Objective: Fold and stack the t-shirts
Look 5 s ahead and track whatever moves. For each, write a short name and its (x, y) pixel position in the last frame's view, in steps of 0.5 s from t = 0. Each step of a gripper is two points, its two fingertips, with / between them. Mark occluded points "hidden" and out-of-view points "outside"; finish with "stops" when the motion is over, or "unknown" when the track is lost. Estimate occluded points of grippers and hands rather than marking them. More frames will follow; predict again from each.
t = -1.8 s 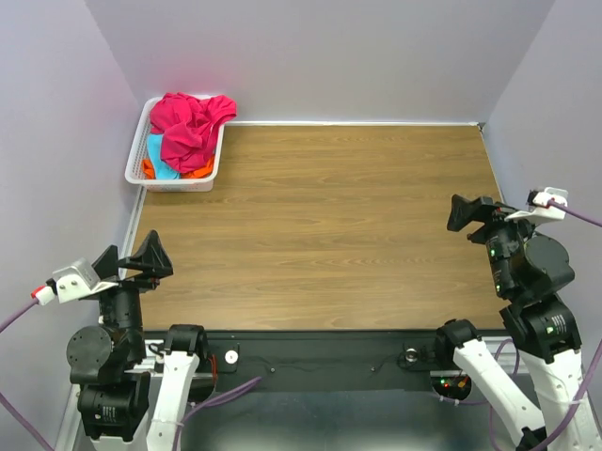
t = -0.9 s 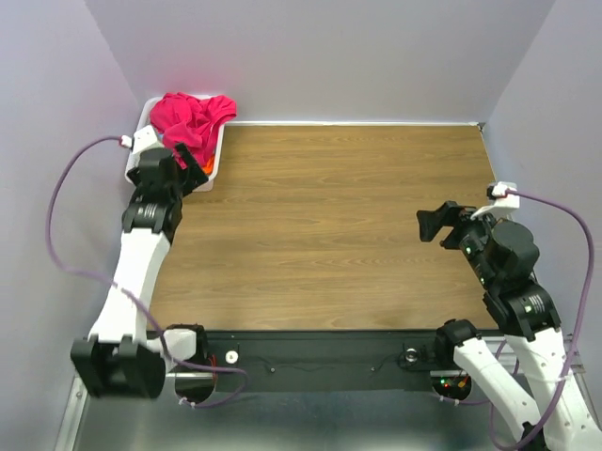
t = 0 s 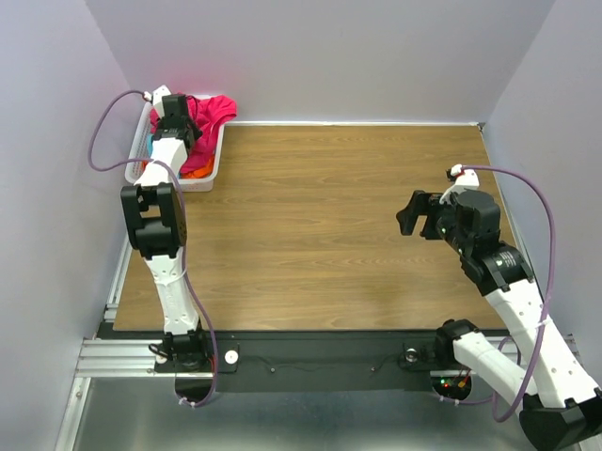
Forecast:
pink t-shirt: (191, 129) (196, 125) (320, 197) (373, 247) (313, 251) (312, 251) (310, 251) (306, 250) (304, 244) stops
robot's left gripper: (185, 138)/(192, 133) (223, 120)/(223, 120) (361, 137)/(361, 137) (308, 188)/(308, 188) (236, 205)/(265, 204) (241, 230)/(267, 228) (233, 235)/(258, 228) (229, 236)/(254, 229) (230, 228)/(256, 222) (237, 229)/(263, 225) (237, 228)/(263, 224)
robot's right gripper: (399, 212)/(429, 212) (399, 211)/(429, 211) (403, 208)/(434, 206) (399, 213)/(429, 210) (369, 217)/(394, 217) (319, 260)/(340, 249) (290, 275)/(302, 260) (302, 269)/(303, 268) (310, 234)/(310, 234) (307, 248)/(310, 245) (309, 246)/(309, 246)

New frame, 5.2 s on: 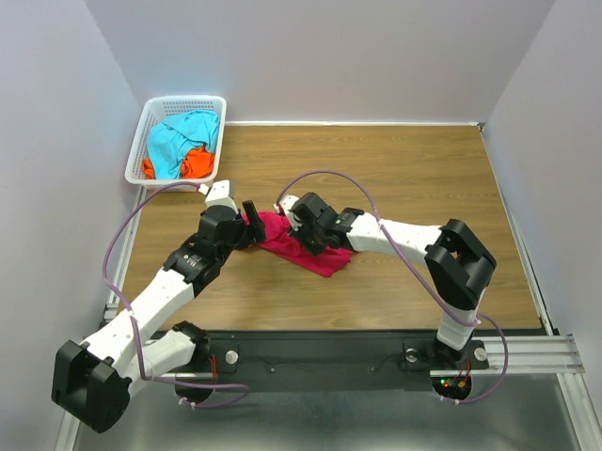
pink t-shirt: (305, 242) (305, 242) (367, 206) (429, 170) (391, 189) (346, 216) stops
robot's left gripper: (237, 228)/(263, 224) (238, 228)/(263, 224) (237, 228)/(263, 224) (237, 214)/(264, 210) (237, 212)/(264, 208) (245, 227)/(270, 224) (307, 243)/(330, 251) (336, 251)/(354, 267) (344, 255)/(354, 264) (338, 265)/(338, 265) (335, 257)/(335, 257)
robot's right gripper: (307, 247)/(310, 243) (309, 242)/(309, 242) (352, 193)/(352, 193) (453, 82)/(453, 82) (328, 147)/(328, 147) (297, 207)/(307, 200) (386, 219)/(396, 217) (398, 222)/(409, 220) (400, 219)/(411, 218) (392, 234)/(402, 233) (394, 239)/(394, 239)

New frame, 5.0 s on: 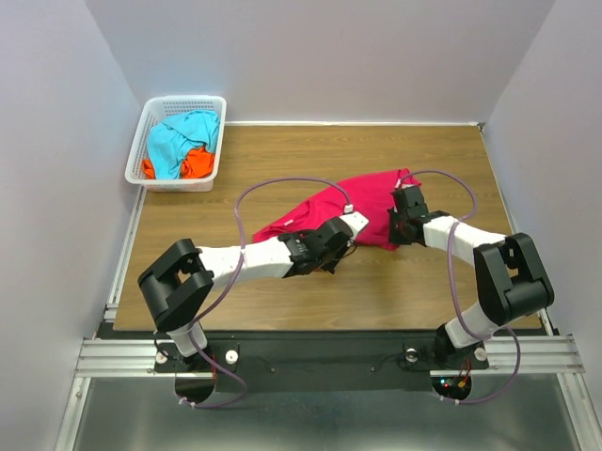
pink t-shirt: (342, 215) (349, 209) (356, 198) (351, 195) (346, 192) (343, 191) (344, 201) (344, 206) (344, 207) (342, 205) (336, 201)
robot's left gripper: (333, 256)/(333, 256) (318, 259)/(318, 259) (311, 261)/(311, 261) (287, 221)/(287, 221) (283, 222)/(283, 222) (255, 206)/(255, 206) (247, 212)/(247, 212) (249, 216)/(249, 216) stops
robot's right gripper: (394, 239)/(394, 239) (385, 155)/(385, 155) (371, 127)/(381, 126) (400, 204)/(410, 204) (397, 206)/(402, 207) (419, 186)/(419, 186) (430, 170)/(436, 169) (412, 200)/(420, 201) (400, 251)/(411, 254) (397, 256)/(407, 259) (406, 254)/(406, 254)

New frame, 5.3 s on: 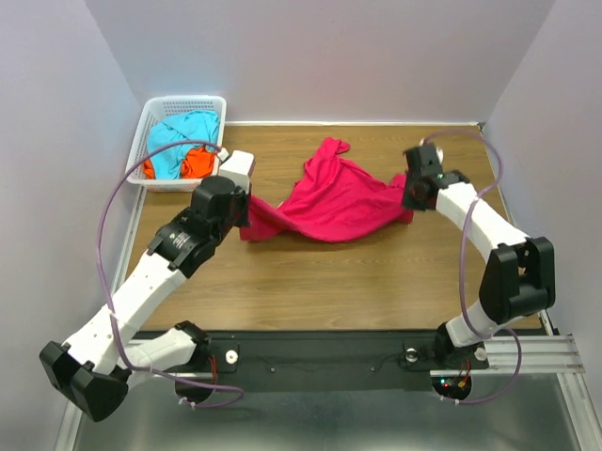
pink t-shirt: (333, 199) (328, 153) (323, 159) (332, 221) (342, 246) (348, 239) (349, 231) (348, 224) stops
robot's left gripper: (246, 200)/(246, 200) (213, 96)/(213, 96) (119, 78)/(119, 78) (220, 99)/(220, 99) (266, 147)/(266, 147) (274, 121)/(274, 121) (277, 111)/(277, 111) (262, 105)/(288, 112) (252, 183)/(276, 185) (260, 239)/(267, 239) (253, 250)/(255, 250)
robot's right gripper: (412, 207)/(412, 207) (479, 78)/(479, 78) (553, 88)/(553, 88) (479, 116)/(479, 116) (435, 175)/(435, 175) (435, 163)/(435, 163) (447, 154)/(447, 154) (445, 146)/(460, 147) (429, 191)/(442, 194) (423, 241)/(430, 244) (419, 252)/(426, 255)

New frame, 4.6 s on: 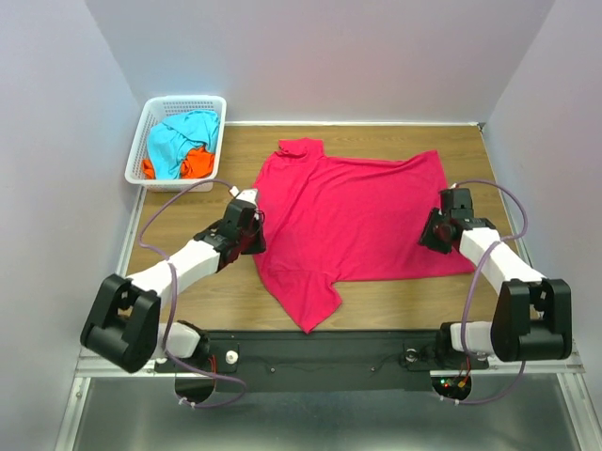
pink t-shirt: (348, 224) (347, 223) (342, 219) (342, 221) (343, 234) (343, 246) (343, 251) stops
robot's left gripper: (261, 243)/(265, 243) (249, 247)/(250, 247) (230, 239)/(246, 235) (270, 212)/(287, 213) (279, 238)/(294, 240) (272, 284)/(287, 285) (260, 220)/(276, 220) (263, 207)/(277, 209) (255, 237)/(268, 237) (241, 215)/(267, 215) (246, 184)/(262, 188)
robot's right gripper: (422, 243)/(429, 246) (419, 252)/(426, 255) (418, 247)/(426, 252) (371, 227)/(381, 228) (352, 255)/(362, 255) (355, 288)/(365, 289) (389, 237)/(398, 237) (409, 226)/(417, 228) (420, 237)/(427, 241) (420, 216)/(433, 221) (438, 190)/(447, 194)

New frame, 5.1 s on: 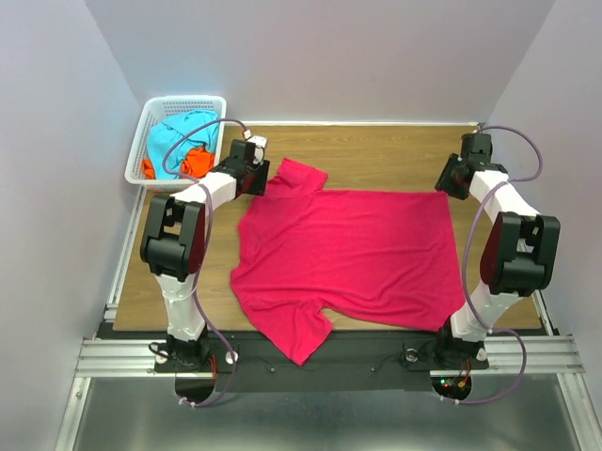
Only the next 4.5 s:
robot's left gripper: (246, 185)/(262, 189) (253, 191)/(267, 195) (255, 191)/(265, 194) (257, 190)/(262, 192) (259, 190)/(261, 191) (259, 191)/(259, 191) (256, 177)/(257, 177) (254, 179)/(254, 179) (250, 187)/(250, 187) (247, 199)/(247, 199)
robot's right gripper: (440, 189)/(449, 193) (443, 195)/(452, 198) (442, 197)/(449, 200) (443, 189)/(450, 191) (439, 190)/(446, 192) (442, 191)/(442, 191) (444, 183)/(444, 183) (449, 180)/(449, 180) (451, 191)/(451, 191) (456, 203)/(456, 203)

